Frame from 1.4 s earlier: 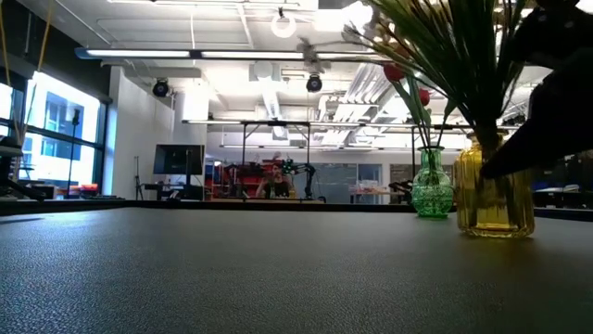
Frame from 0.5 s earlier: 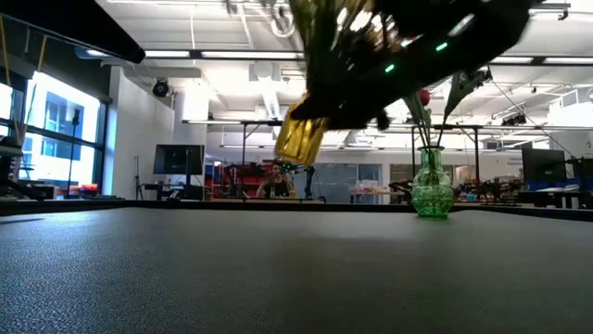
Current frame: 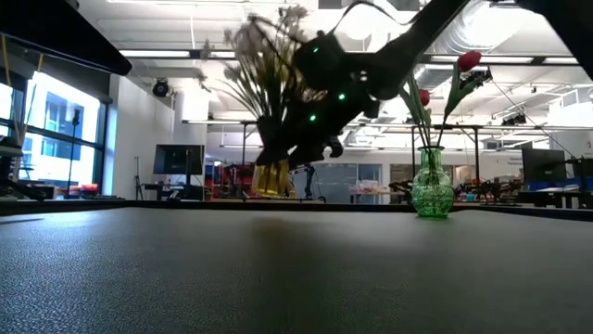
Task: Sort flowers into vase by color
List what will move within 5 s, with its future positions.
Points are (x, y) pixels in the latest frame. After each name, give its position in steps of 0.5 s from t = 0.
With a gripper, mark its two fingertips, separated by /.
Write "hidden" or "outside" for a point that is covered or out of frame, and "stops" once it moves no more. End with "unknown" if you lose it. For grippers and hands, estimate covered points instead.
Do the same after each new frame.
yellow glass vase: (272, 169) (272, 176) (272, 182) (272, 189) stops
white and yellow flower bouquet: (271, 82) (269, 90) (268, 98) (267, 106) stops
left gripper: (129, 68)/(124, 72) (127, 67)/(122, 71) (124, 66)/(120, 71) (122, 65)/(118, 70) (122, 65)/(118, 70) (119, 74)/(114, 79) (128, 102)/(122, 107) (166, 97)/(159, 102) (211, 40)/(210, 55) (194, 16)/(197, 34) (161, 30)/(162, 41)
right gripper: (258, 161)/(289, 165) (260, 172)/(291, 173) (263, 182)/(293, 181) (266, 193)/(296, 189) (291, 214)/(296, 212) (343, 189)/(347, 190) (446, 79)/(457, 68) (482, 34)/(495, 17) (474, 52)/(483, 37) (464, 72)/(471, 59) (460, 81)/(466, 69)

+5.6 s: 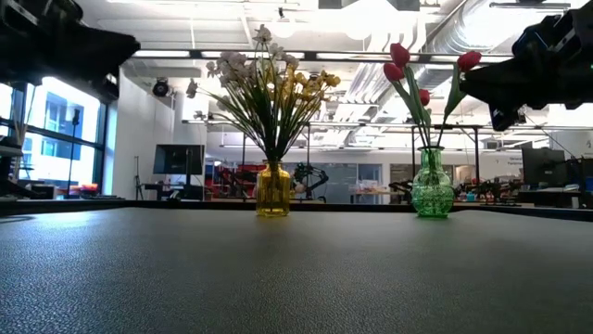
left gripper: (139, 45)/(135, 46) (134, 63)/(132, 65) (139, 67)/(135, 69) stops

